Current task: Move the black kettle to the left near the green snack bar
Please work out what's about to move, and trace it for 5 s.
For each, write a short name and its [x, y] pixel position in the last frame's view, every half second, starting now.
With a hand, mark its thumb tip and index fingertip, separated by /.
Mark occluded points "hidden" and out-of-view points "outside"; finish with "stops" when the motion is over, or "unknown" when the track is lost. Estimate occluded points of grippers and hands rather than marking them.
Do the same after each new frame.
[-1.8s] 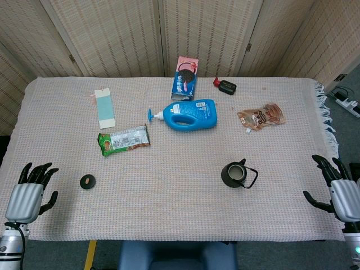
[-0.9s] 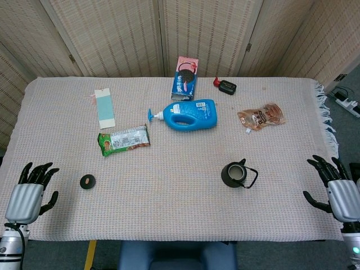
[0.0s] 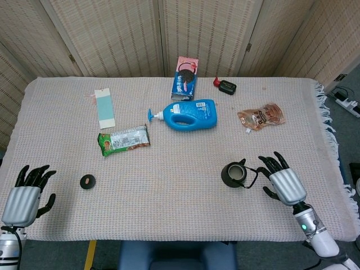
black kettle: [236, 174] [236, 174] [236, 175] [236, 179] [215, 181] [185, 174] [167, 172] [157, 172] [153, 171] stops
left robot hand: [54, 194]/[56, 172] [52, 195]/[55, 172] [51, 195]/[54, 173] [51, 195]/[53, 173] [50, 194]/[53, 172] [50, 194]/[52, 172] [48, 195]/[50, 172] [46, 195]/[48, 173] [46, 196]/[48, 173] [44, 196]/[46, 173] [48, 194]/[50, 171]
right robot hand: [264, 187]/[256, 170] [253, 186]/[246, 167] [248, 183]/[241, 165] [243, 177]/[237, 163] [216, 170]/[211, 158] [185, 165]/[179, 154] [164, 163]/[159, 151] [153, 161]/[147, 149] [147, 159]/[140, 144] [144, 157]/[130, 135] [155, 159]/[137, 128]

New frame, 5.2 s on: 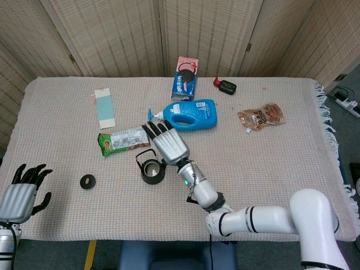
round black kettle lid: [88, 182] [88, 182] [88, 182] [88, 182] [88, 182] [88, 181] [88, 179] [108, 179] [140, 176] [154, 171] [155, 169]
left robot hand: [49, 192]/[52, 170] [71, 191]/[77, 173] [87, 197]/[97, 173] [85, 194]/[94, 171] [88, 192]/[96, 172] [87, 190]/[94, 172] [88, 188]/[94, 170] [107, 187]/[116, 170] [138, 184]/[149, 169] [153, 178]/[163, 163] [155, 176]/[166, 160]
right robot hand: [161, 160]/[142, 125] [233, 164]/[222, 127] [266, 178]/[263, 138] [267, 180]/[265, 141] [270, 180]/[269, 141] [271, 180]/[271, 141] [271, 179]/[272, 141] [273, 179]/[275, 140] [277, 179]/[280, 140] [281, 180]/[284, 140] [284, 180]/[288, 141]

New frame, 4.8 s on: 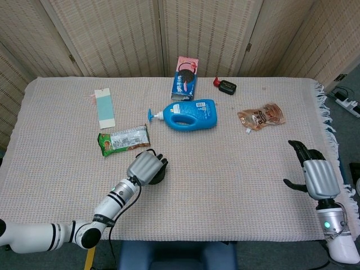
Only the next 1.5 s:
left robot hand: [156, 175]/[166, 161] [154, 176]/[164, 160] [153, 176]/[164, 158] [127, 172]/[136, 151]
right robot hand: [283, 180]/[288, 141] [284, 180]/[289, 142] [285, 181]/[290, 142] [292, 180]/[297, 141]

